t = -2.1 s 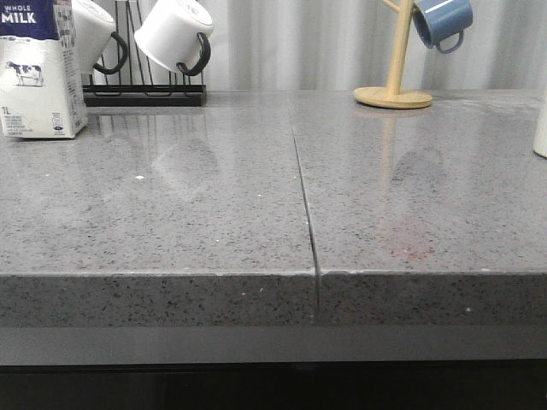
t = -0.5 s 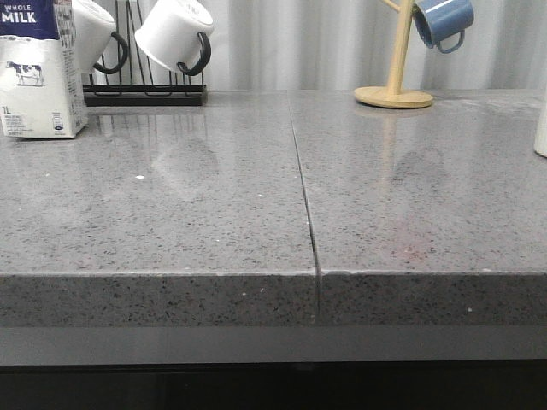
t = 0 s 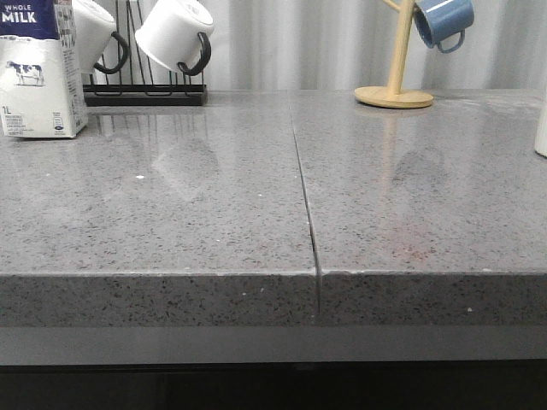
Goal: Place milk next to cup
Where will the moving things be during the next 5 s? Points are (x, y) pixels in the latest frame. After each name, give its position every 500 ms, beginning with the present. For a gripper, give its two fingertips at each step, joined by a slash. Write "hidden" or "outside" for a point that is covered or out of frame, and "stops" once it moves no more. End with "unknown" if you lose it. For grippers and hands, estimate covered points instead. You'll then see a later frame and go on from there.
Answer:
cream HOME mug: (545, 106) (545, 106) (545, 106) (545, 101) (545, 97) (474, 91) (351, 86) (319, 97) (312, 109) stops
robot's right gripper: outside outside outside outside outside (515, 72)/(519, 72) (385, 88)/(388, 88) (350, 107)/(353, 107) (339, 109)/(359, 106) (353, 98)/(375, 95) (444, 67)/(444, 67)

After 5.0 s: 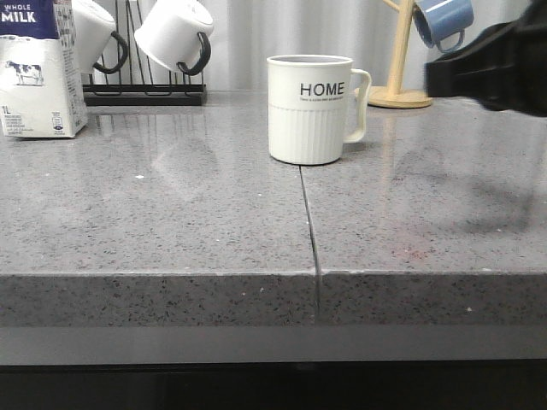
blue and white milk carton: (39, 60) (39, 60) (39, 60) (39, 60) (39, 60) (39, 60) (39, 60) (43, 50) (54, 25) (162, 32) (213, 57)
robot's left gripper: outside outside outside outside outside outside outside/(25, 14) (3, 44)/(55, 43) outside outside (192, 14)/(237, 7)
robot's right gripper: (444, 67)/(444, 67) outside outside outside outside outside outside stops

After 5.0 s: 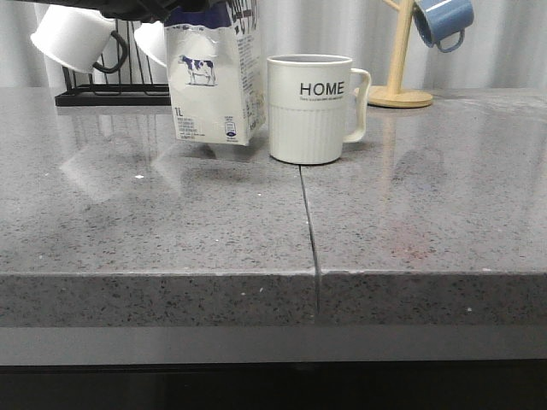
blue and white milk carton: (213, 57) (212, 73) (218, 73) stops
robot's left gripper: (192, 14)/(237, 7) (194, 34)/(238, 28) (184, 35)/(249, 26) outside outside outside outside outside outside outside outside

